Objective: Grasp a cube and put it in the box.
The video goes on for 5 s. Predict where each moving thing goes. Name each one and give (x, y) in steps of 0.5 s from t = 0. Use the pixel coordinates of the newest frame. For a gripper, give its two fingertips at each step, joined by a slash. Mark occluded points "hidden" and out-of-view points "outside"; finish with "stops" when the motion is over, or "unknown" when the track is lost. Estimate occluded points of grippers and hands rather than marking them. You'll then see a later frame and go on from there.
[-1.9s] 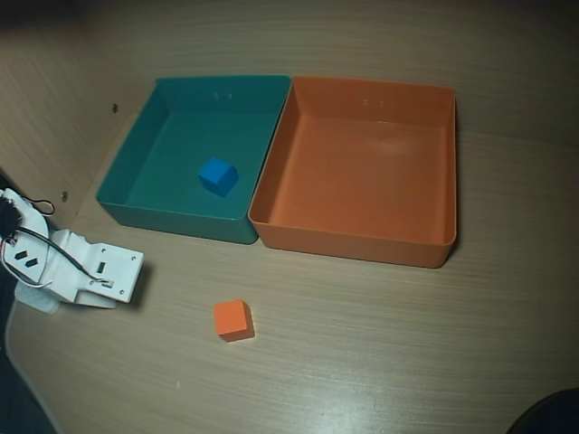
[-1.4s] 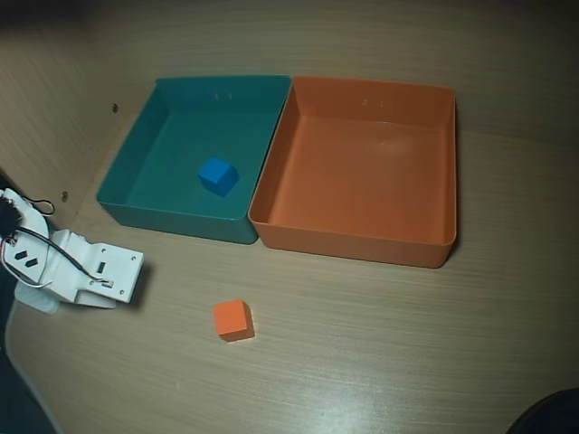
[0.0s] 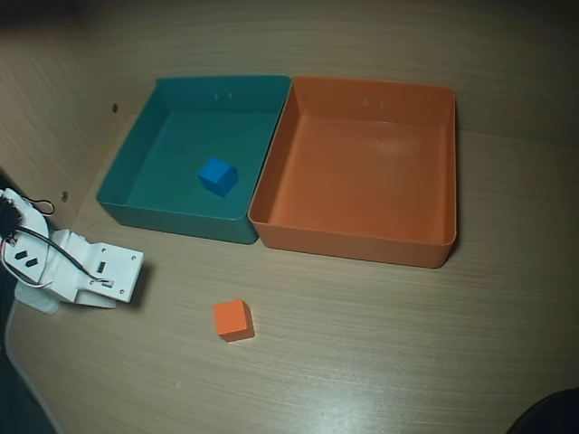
gripper: (117, 309)/(117, 309) (117, 309)/(117, 309) (117, 309)/(117, 309) (110, 304)/(116, 290) (112, 293)/(124, 244) (185, 310)/(194, 251) (233, 332)/(236, 272) (245, 320)/(240, 265) (241, 344)/(232, 290) (237, 355)/(229, 302) (239, 352)/(233, 322)

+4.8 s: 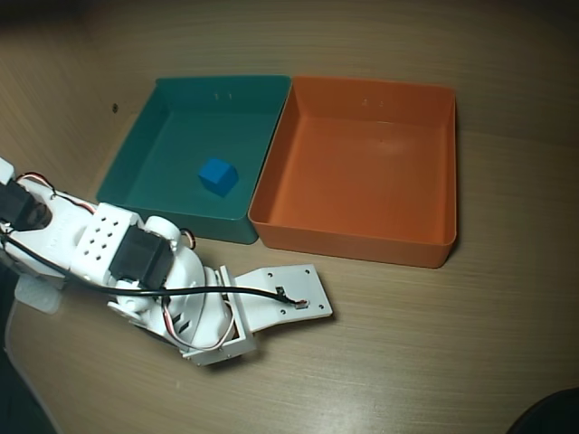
orange cube: hidden (242, 326) (250, 306) (258, 285) (279, 154) (323, 108) (325, 135) (327, 161) (328, 177) stops
gripper: (238, 351)/(229, 300) (239, 352)/(234, 324) (247, 355)/(243, 326) (259, 313)/(256, 280) (283, 183)/(283, 152) (333, 138)/(325, 113) (333, 171)/(323, 150) (332, 177)/(323, 156) (329, 175)/(311, 132) (329, 175)/(311, 132) (330, 175)/(330, 175)

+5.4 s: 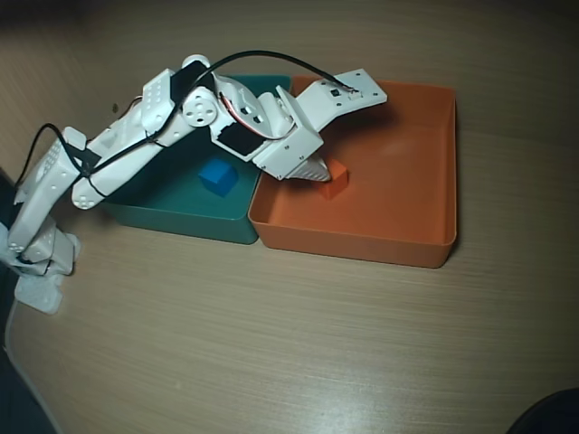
gripper: (331, 174)/(331, 174) (318, 155)/(318, 155) (213, 193)/(213, 193) (180, 269)/(180, 269) (162, 288)/(162, 288) (146, 295)/(146, 295) (122, 299)/(122, 299) stops

